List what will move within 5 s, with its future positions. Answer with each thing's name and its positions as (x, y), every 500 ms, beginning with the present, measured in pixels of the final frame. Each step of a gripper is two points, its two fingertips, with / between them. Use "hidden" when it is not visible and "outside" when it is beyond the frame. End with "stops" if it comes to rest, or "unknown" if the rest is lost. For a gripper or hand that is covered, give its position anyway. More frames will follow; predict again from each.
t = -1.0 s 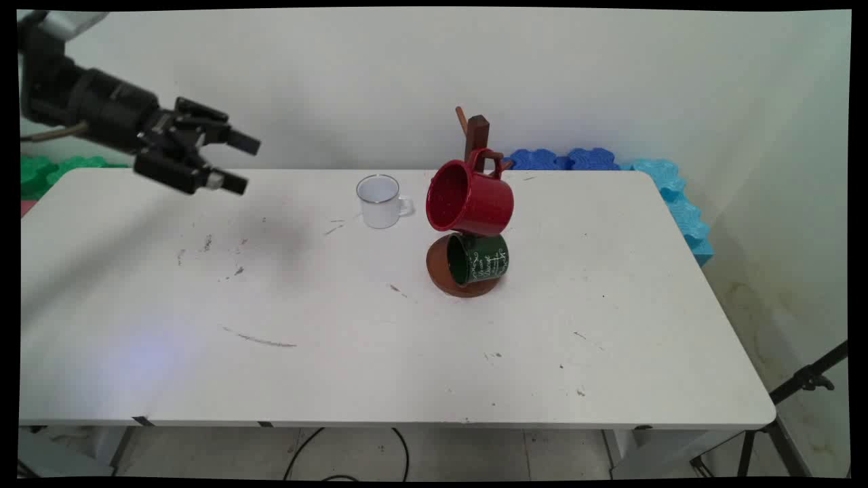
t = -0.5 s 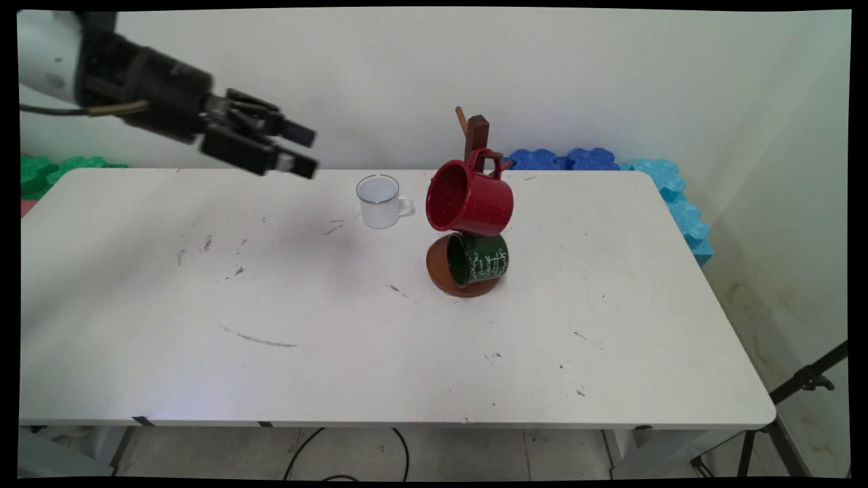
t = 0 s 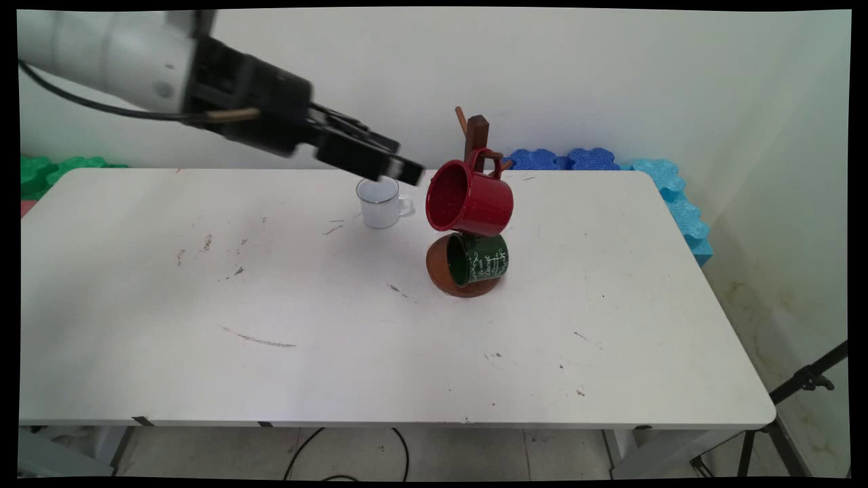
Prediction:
red mug: (471, 195) (471, 195) (471, 195) (471, 195) (475, 193) (486, 188) (472, 189) (426, 194) (366, 194) (327, 196) (332, 202)
robot gripper: (422, 175)/(399, 148) (469, 203)/(441, 178) (492, 221)/(464, 196) (505, 224)/(479, 203) (509, 217)/(494, 207) (514, 212)/(507, 206) (497, 218)/(492, 211) (445, 226)/(441, 219) (377, 226)/(376, 219) (334, 228)/(333, 221) (338, 232)/(337, 225)

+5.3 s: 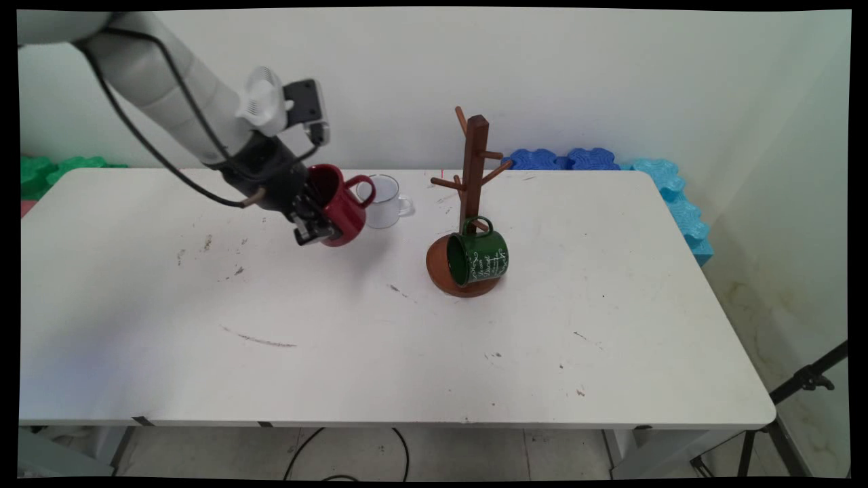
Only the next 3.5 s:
red mug: (335, 205) (345, 214) (345, 222) (339, 228) (336, 232) (337, 237) (340, 242) (342, 245)
robot gripper: (340, 235)/(339, 228) (349, 243)/(347, 237) (346, 250)/(345, 245) (340, 255)/(339, 250) (335, 259)/(335, 254) (334, 264)/(334, 259) (336, 269)/(336, 263) (338, 271)/(338, 266)

